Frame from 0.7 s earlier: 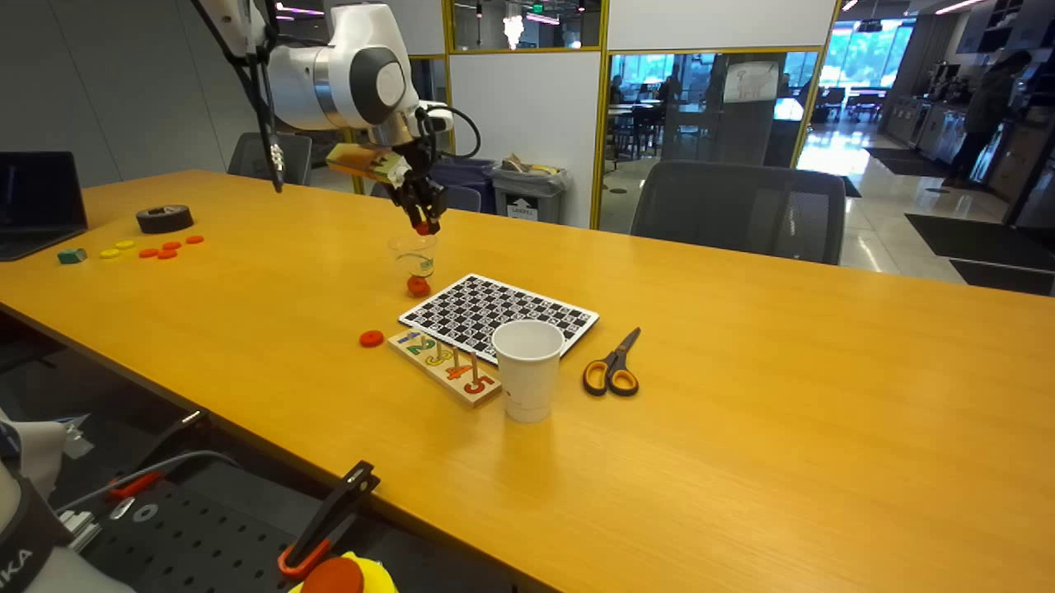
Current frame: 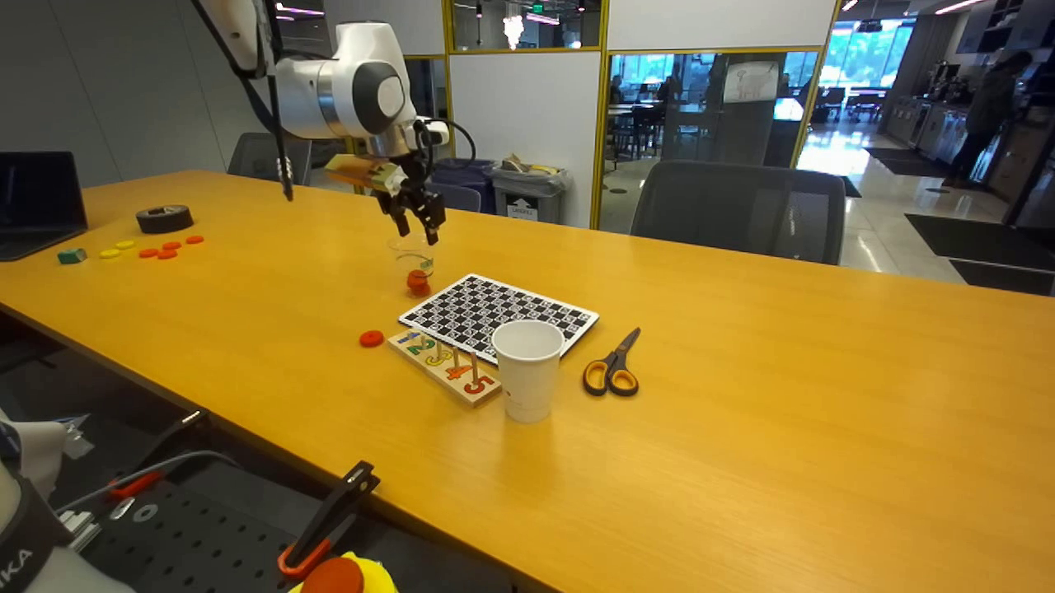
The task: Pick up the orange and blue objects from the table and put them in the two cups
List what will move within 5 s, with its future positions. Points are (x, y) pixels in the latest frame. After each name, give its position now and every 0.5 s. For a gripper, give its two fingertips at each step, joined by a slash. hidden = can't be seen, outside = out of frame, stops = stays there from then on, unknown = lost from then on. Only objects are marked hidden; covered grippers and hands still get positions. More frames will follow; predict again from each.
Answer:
orange disc: (371, 338) (371, 338) (371, 338) (371, 338) (371, 338) (371, 338) (371, 338) (371, 338) (371, 338) (375, 335) (392, 288)
gripper: (433, 242)/(407, 235) (433, 239)/(396, 231) (419, 268)/(373, 261) (400, 297)/(343, 298) (384, 315)/(328, 325) (380, 321)/(331, 341) (385, 319)/(342, 343) (386, 324)/(344, 349) (385, 330)/(347, 352) (380, 331)/(362, 343) (406, 291)/(387, 302)

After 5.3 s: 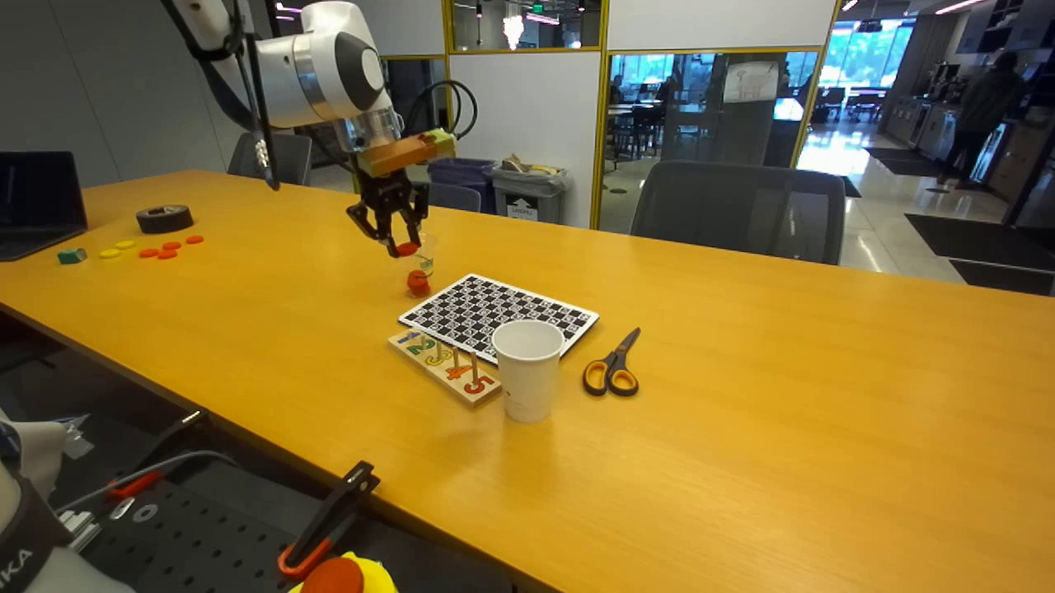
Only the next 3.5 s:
orange disc: (406, 249) (401, 224) (402, 227) (409, 243) (416, 259) (422, 272) stops
gripper: (416, 245)/(397, 255) (412, 222)/(392, 230) (413, 225)/(394, 232) (424, 232)/(404, 239) (437, 225)/(391, 235) (443, 180)/(387, 188) (411, 147)/(349, 156) (342, 138)/(279, 134)

